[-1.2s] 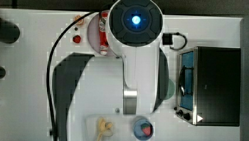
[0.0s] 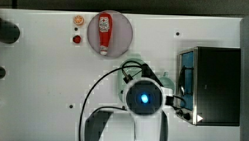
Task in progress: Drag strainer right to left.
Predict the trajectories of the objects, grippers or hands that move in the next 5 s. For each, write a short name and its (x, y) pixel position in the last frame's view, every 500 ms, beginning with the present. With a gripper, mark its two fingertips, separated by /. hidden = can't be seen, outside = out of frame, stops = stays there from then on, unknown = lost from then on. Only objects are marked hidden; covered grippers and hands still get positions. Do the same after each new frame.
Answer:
green oval strainer: (134, 82) (134, 82) (134, 82) (134, 82) (130, 81) (116, 83) (101, 83) (87, 83) (77, 81) (65, 82) (57, 82)
gripper: (144, 103)/(131, 84) (136, 99)/(129, 81) (129, 97)/(125, 81) (128, 96)/(126, 81) (120, 94)/(119, 79) (105, 95)/(105, 80) (90, 95)/(90, 79) (77, 95)/(77, 79) (67, 91)/(68, 75) (55, 94)/(55, 79) (45, 95)/(45, 79)

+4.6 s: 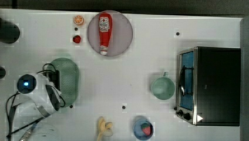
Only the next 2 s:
green oval strainer: (63, 83) (56, 82) (50, 81) stops
gripper: (53, 94)/(52, 79) (44, 95)/(44, 79) (44, 94)/(42, 78) (65, 86)/(58, 68) (143, 72)/(129, 47)

